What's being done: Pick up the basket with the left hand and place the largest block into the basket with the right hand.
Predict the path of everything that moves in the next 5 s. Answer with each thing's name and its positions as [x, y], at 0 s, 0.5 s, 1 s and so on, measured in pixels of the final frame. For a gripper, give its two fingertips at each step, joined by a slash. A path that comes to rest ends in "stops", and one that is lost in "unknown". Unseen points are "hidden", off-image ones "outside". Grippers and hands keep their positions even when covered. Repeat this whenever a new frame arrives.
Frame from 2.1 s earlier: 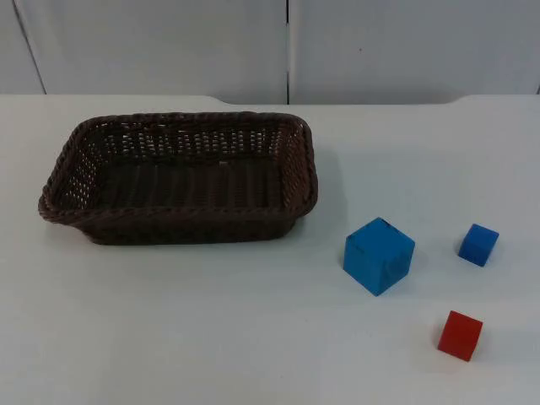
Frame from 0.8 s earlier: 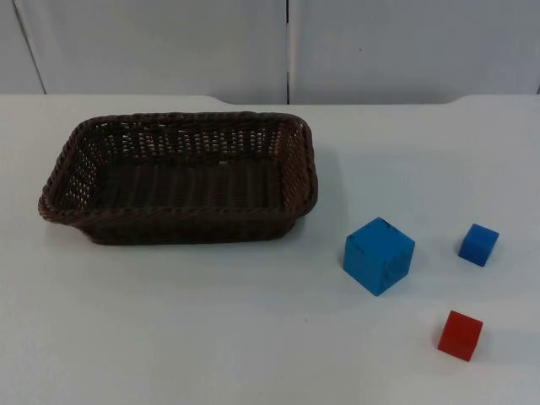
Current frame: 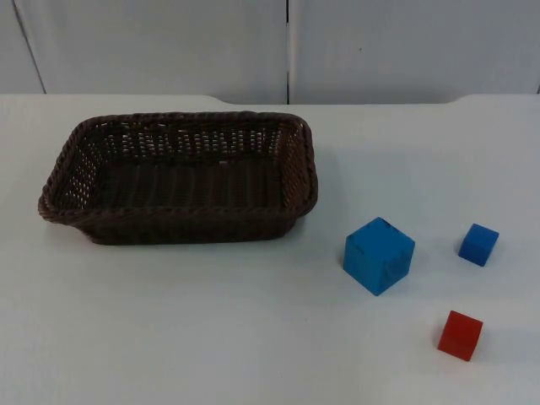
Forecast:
robot's left gripper: outside outside outside outside outside outside [165, 55]/[203, 80] [170, 68]/[192, 111] [169, 103]/[180, 148] [176, 122]/[179, 169] [177, 127]/[179, 155]

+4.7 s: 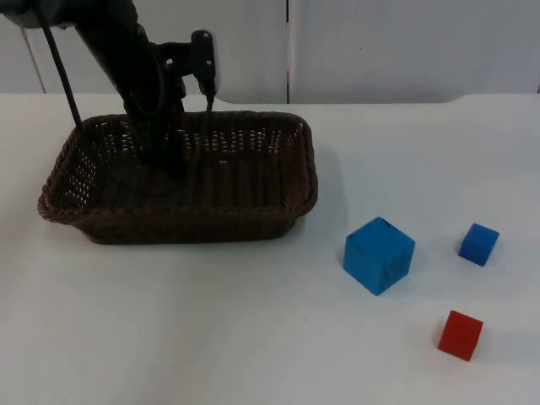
dark brown wicker basket: [179, 177] [180, 178] [181, 179] [186, 165] [184, 137] [186, 99] [196, 21] [196, 9] [200, 42] [204, 94] [192, 159]
robot's left gripper: [176, 121]/[179, 165] [178, 132]/[178, 150] [177, 131]/[178, 148] [171, 109]/[171, 117] [161, 79]/[162, 86] [154, 37]/[156, 44] outside outside outside [119, 72]/[131, 68] [96, 165]/[109, 161]

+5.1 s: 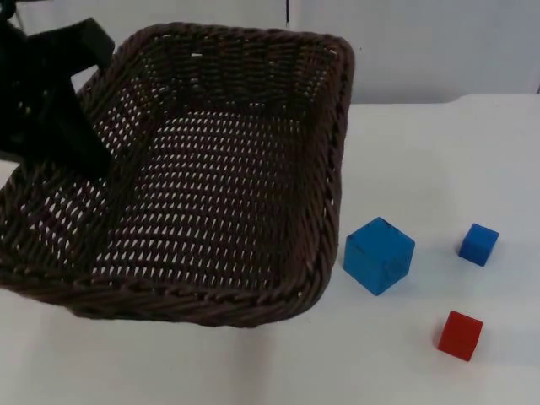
dark brown wicker basket: [188, 175] [170, 221] [160, 246] [164, 247] [167, 248] [169, 250] [170, 251] [169, 247] [168, 247] [166, 243] [165, 242]
robot's left gripper: [91, 173]/[104, 168] [57, 217]/[71, 211] [47, 246]/[61, 241] [48, 247]/[62, 242] [50, 251]/[65, 245] [51, 253]/[65, 247] [51, 254]/[65, 248] [51, 251]/[65, 246] [51, 250]/[65, 245] [51, 247]/[65, 242] [50, 246]/[63, 240]
robot's right gripper: outside outside outside outside outside outside outside outside [457, 187]/[519, 142] [391, 234]/[443, 186] [351, 266]/[401, 219]

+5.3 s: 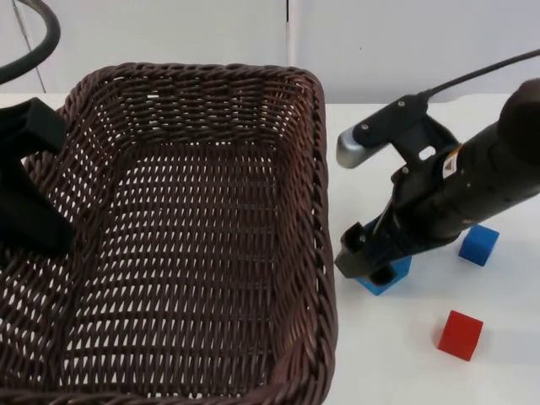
large blue cube: [379, 256] [379, 256] [378, 250] [423, 162] [468, 83] [494, 43] [481, 23] [329, 41] [230, 105] [217, 154] [220, 197]
robot's right gripper: [338, 274]/[389, 228] [341, 275]/[380, 242] [347, 260]/[375, 237] [381, 175]/[411, 149] [461, 63]/[496, 34] [482, 30]/[519, 3] [467, 9]/outside [305, 13]/outside [169, 116]/[209, 88] [174, 143]/[212, 114] [165, 138]/[219, 97]

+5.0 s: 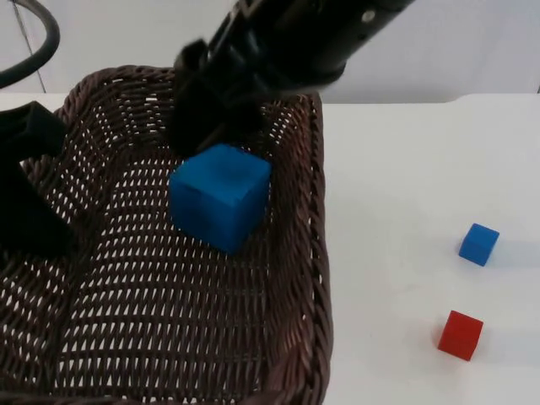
dark brown wicker basket: [160, 246] [156, 249] [161, 233] [191, 230] [212, 247] [219, 267] stops
large blue cube: [220, 197] [218, 200] [224, 184] [249, 187] [263, 213] [262, 240] stops
robot's left gripper: [47, 246]/[61, 240] [46, 246]/[60, 241] [45, 229]/[58, 225] [91, 229]/[104, 225] [149, 253]/[160, 249] [149, 277]/[159, 273] [142, 279]/[169, 268] [117, 282]/[175, 264] [91, 228]/[154, 213] [56, 153]/[126, 137] outside/[67, 71]
robot's right gripper: [165, 138]/[219, 97] outside [370, 1]/outside outside outside outside outside outside outside outside outside

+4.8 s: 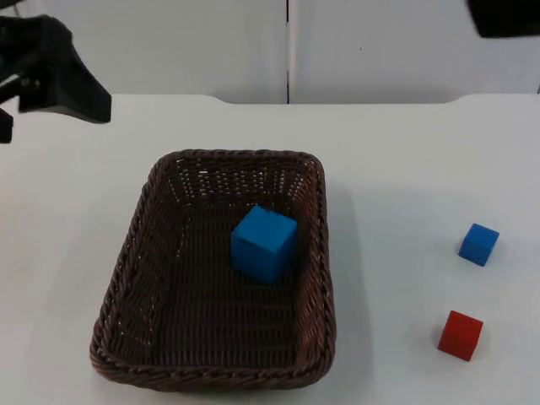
robot's left gripper: [17, 121]/[94, 105] outside/[11, 15] outside outside outside outside outside outside outside outside outside

